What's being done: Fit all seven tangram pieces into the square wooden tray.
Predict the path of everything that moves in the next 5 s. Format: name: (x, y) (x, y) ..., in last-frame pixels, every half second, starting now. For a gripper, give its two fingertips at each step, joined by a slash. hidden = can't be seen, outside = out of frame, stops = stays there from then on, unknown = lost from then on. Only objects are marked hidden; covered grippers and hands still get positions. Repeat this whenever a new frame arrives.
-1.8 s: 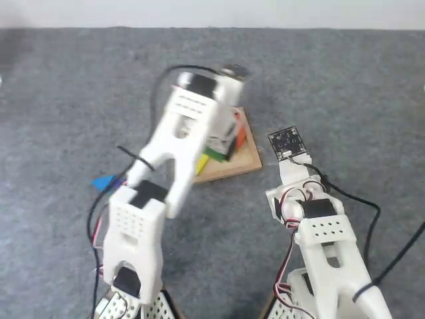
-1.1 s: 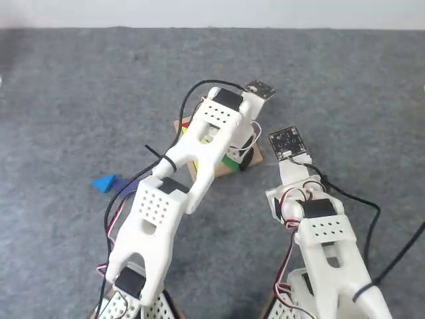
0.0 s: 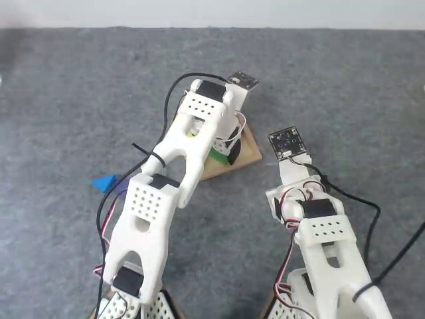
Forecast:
left gripper: (231, 163)/(212, 147) (228, 162)/(207, 146) (218, 140)/(198, 130) (199, 134)/(179, 129) (166, 153)/(145, 150) (133, 172)/(112, 171) (113, 184)/(91, 184) (110, 185)/(91, 181) (103, 188)/(85, 180) (88, 196)/(71, 188) (74, 205)/(56, 197)
right gripper: (282, 210)/(292, 207) (282, 210)/(292, 207) (282, 210)/(292, 207) (282, 210)/(292, 208) (282, 211)/(292, 208) (282, 211)/(292, 208) (282, 212)/(292, 209) (281, 215)/(292, 213) stops

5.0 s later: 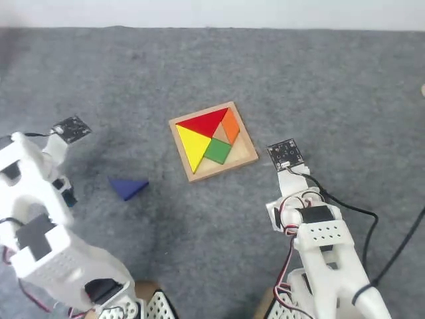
left gripper: (74, 205)/(56, 197) (77, 207)/(60, 201) (69, 201)/(55, 195) (37, 179)/(24, 177) outside outside outside outside outside outside (34, 160)/(19, 165)

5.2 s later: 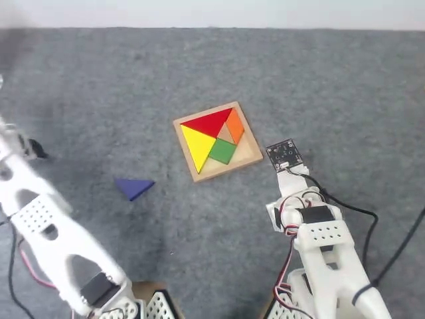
left gripper: (48, 157)/(29, 163) outside (7, 163)/(0, 177) (5, 175)/(0, 185) (8, 173)/(0, 181) (12, 176)/(0, 180) (20, 171)/(4, 174) (23, 162)/(6, 167) (26, 154)/(8, 161) (28, 148)/(9, 157) outside

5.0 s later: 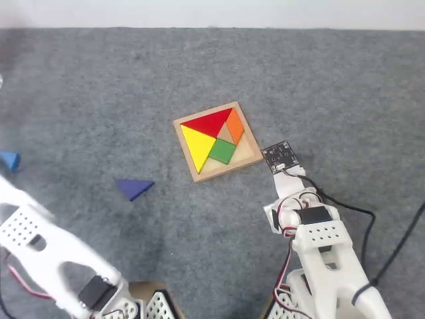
small light blue triangle: (10, 160) (23, 154) (42, 142) (58, 133) (58, 133) (57, 148) (46, 165) hidden (43, 168) stops
left gripper: outside (15, 158)/(2, 161) (36, 144)/(23, 149) (53, 133)/(40, 140) (56, 127)/(43, 138) (62, 141)/(46, 148) (57, 164)/(39, 168) (59, 186)/(37, 184) (60, 164)/(35, 168) (55, 170)/(34, 172) (58, 176)/(36, 176)

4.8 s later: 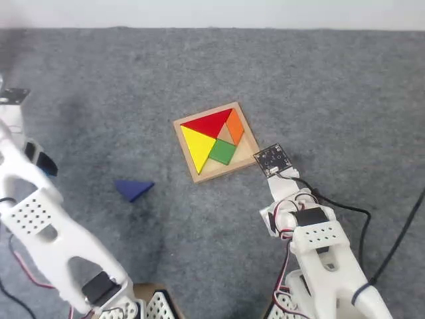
small light blue triangle: (41, 171) hidden hidden hidden (42, 156) (42, 156) (45, 156) (47, 157) (55, 167) (62, 178) (72, 187)
left gripper: (55, 175)/(35, 175) (61, 178)/(38, 177) (59, 177)/(38, 177) (54, 175)/(37, 172) (27, 165)/(9, 165) (3, 130)/(0, 142) (27, 151)/(18, 154) (50, 171)/(35, 167) (53, 174)/(38, 171) (55, 177)/(41, 176) (59, 176)/(45, 176)

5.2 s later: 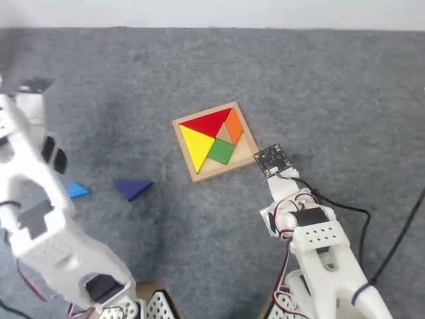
small light blue triangle: (78, 191) (78, 191) (80, 191) (80, 191) (80, 191) hidden hidden hidden hidden hidden (131, 156)
left gripper: (62, 173)/(46, 173) (84, 193)/(68, 188) (84, 202)/(69, 189) (81, 202)/(69, 187) (77, 201)/(68, 186) (98, 192)/(89, 177) (125, 181)/(116, 167) (151, 169)/(142, 158) (149, 165)/(135, 157) (146, 160)/(127, 157) (144, 157)/(122, 156)

